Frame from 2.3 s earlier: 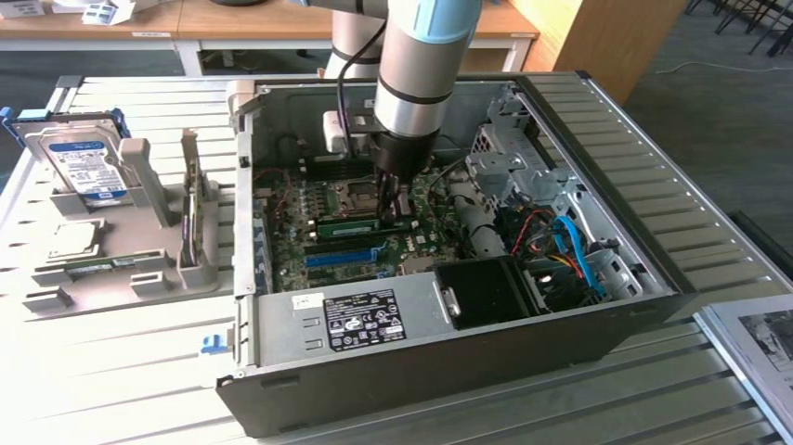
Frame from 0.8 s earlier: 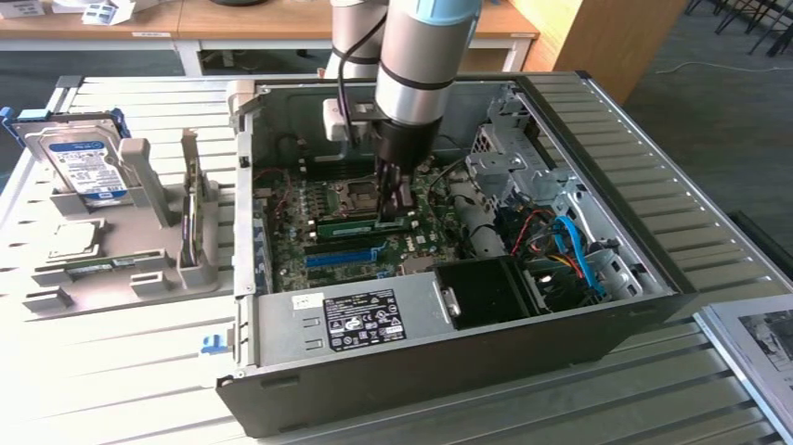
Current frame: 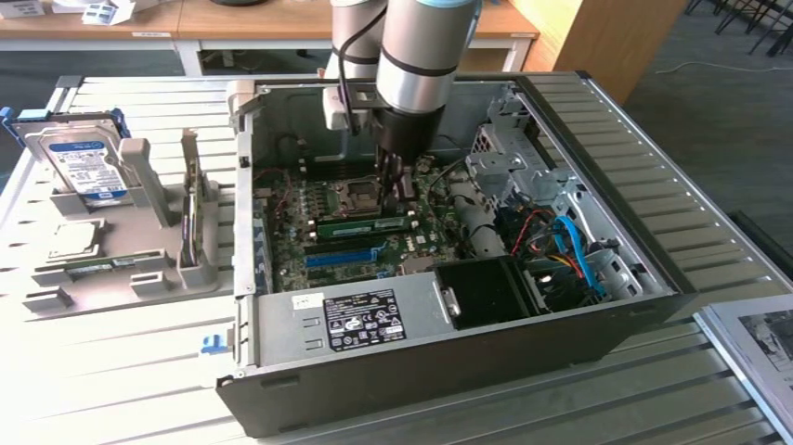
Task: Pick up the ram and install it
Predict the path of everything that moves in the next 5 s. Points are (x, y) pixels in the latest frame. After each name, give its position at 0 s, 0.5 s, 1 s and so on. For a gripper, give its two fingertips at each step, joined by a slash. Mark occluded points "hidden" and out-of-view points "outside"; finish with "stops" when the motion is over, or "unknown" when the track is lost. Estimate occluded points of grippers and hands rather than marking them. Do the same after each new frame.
black robot gripper: (380, 215)/(387, 208) (380, 210)/(387, 201) (381, 204)/(388, 195) (382, 199)/(389, 189) (382, 194)/(390, 183) (383, 189)/(390, 178) (383, 183)/(391, 172) (384, 178)/(392, 167) (385, 173)/(392, 161) (385, 167)/(393, 156) (386, 163)/(393, 152)

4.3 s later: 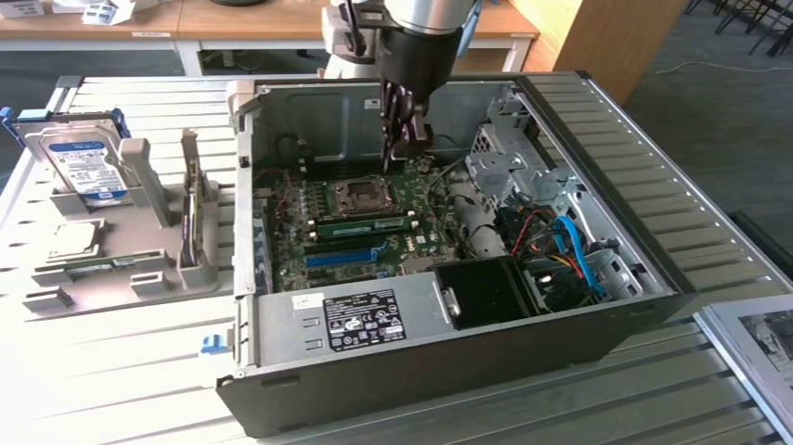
black robot gripper: (385, 169)/(393, 158) (386, 165)/(393, 153) (386, 160)/(393, 149) (386, 155)/(394, 144) (387, 152)/(394, 141) (387, 152)/(394, 141) (387, 152)/(394, 139) (387, 152)/(394, 138) (387, 152)/(395, 138) (390, 152)/(398, 138) (397, 151)/(404, 137)

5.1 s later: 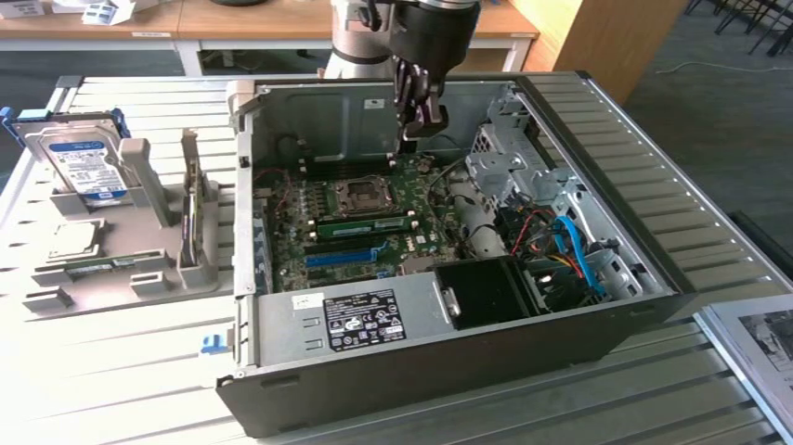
black robot gripper: (398, 151)/(405, 137) (403, 150)/(410, 137) (408, 150)/(415, 137) (412, 150)/(420, 136) (416, 150)/(424, 136) (417, 152)/(424, 138) (417, 153)/(425, 140) (418, 155)/(425, 141) (417, 158)/(424, 145) (416, 162)/(423, 150) (415, 166)/(423, 154)

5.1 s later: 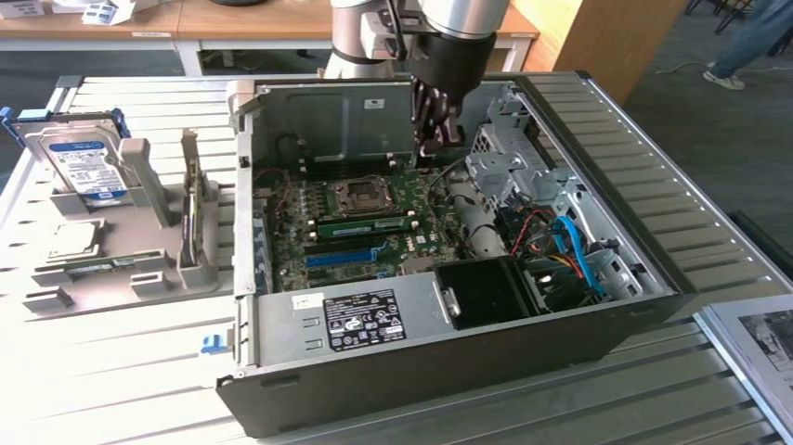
black robot gripper: (415, 167)/(423, 155) (414, 171)/(422, 159) (414, 174)/(421, 163) (413, 178)/(420, 167) (412, 182)/(420, 171) (412, 185)/(419, 174) (411, 188)/(418, 177) (410, 191)/(418, 180) (410, 194)/(417, 184) (409, 198)/(416, 188) (408, 201)/(415, 191)

